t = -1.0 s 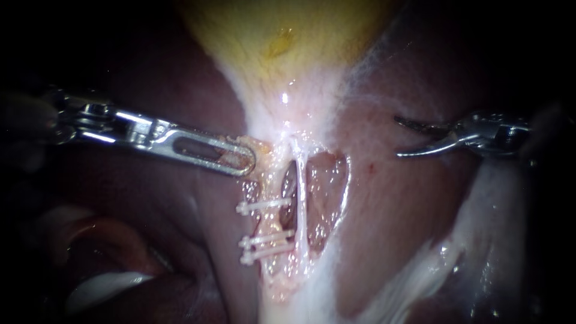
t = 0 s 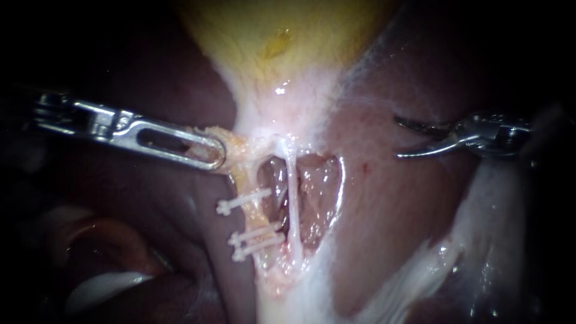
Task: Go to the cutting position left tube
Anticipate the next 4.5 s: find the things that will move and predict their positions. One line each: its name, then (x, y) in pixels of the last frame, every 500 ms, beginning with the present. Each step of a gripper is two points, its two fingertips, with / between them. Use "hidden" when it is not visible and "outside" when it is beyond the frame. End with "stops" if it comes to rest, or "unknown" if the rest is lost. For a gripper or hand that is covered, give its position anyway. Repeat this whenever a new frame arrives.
right gripper: (394, 119)/(396, 156) (377, 139)/(379, 177) (359, 159)/(362, 198) (341, 179)/(346, 219) (303, 198)/(307, 235) (273, 209)/(275, 246) (264, 204)/(264, 238) (260, 207)/(249, 239) (258, 212)/(235, 244) (256, 215)/(228, 248)

